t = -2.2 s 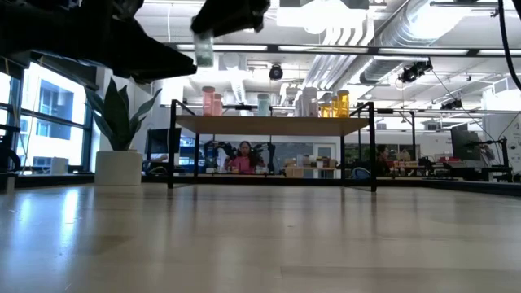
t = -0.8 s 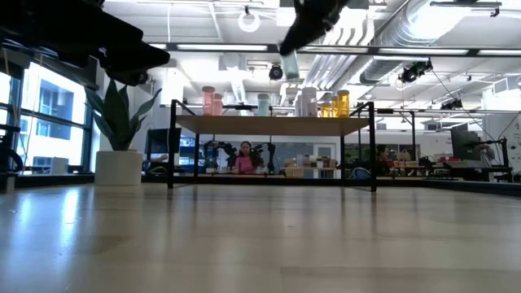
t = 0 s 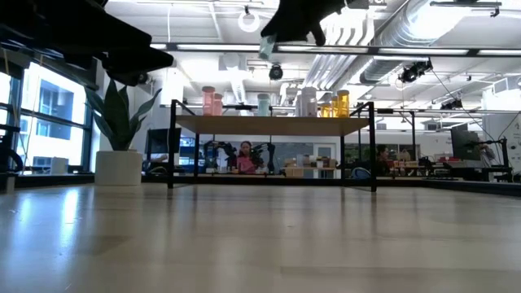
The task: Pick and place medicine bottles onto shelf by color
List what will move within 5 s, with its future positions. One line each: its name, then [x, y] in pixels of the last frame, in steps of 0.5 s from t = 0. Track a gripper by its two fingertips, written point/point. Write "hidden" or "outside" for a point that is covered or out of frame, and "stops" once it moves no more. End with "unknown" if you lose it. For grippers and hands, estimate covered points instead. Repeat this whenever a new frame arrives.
pale green medicine bottle: [268, 44] [265, 80] [264, 102] stops
robot's left gripper: [171, 60]/[151, 43] [172, 60]/[152, 45] [172, 59]/[152, 45] [172, 59]/[152, 45] [172, 61]/[152, 47] [172, 63]/[151, 49] [172, 62]/[151, 49] [172, 61]/[152, 47] [171, 58]/[150, 43] [151, 16]/outside [138, 41]/[121, 25]
robot's right gripper: [262, 35]/[266, 40] [256, 85]/[261, 88] [257, 99]/[262, 101] [257, 102]/[265, 104] [253, 90]/[262, 94] [262, 60]/[270, 65] [308, 70]/[313, 74] [308, 91]/[314, 94] [315, 84]/[320, 87] [332, 32]/[333, 38] [379, 46]/[375, 56]

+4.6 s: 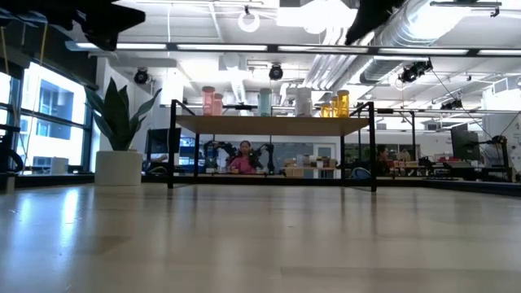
robot's left gripper: [145, 15]/outside [139, 52]/[123, 37] [143, 81]/[132, 69] [150, 88]/[141, 77] [150, 89]/[142, 77] [150, 78]/[141, 68] [141, 62]/[130, 49] [140, 76]/[129, 65] stops
robot's right gripper: [344, 38]/[343, 44] [388, 48]/[382, 59] [407, 73]/[402, 81] [419, 82]/[414, 90] [418, 92]/[413, 101] stops

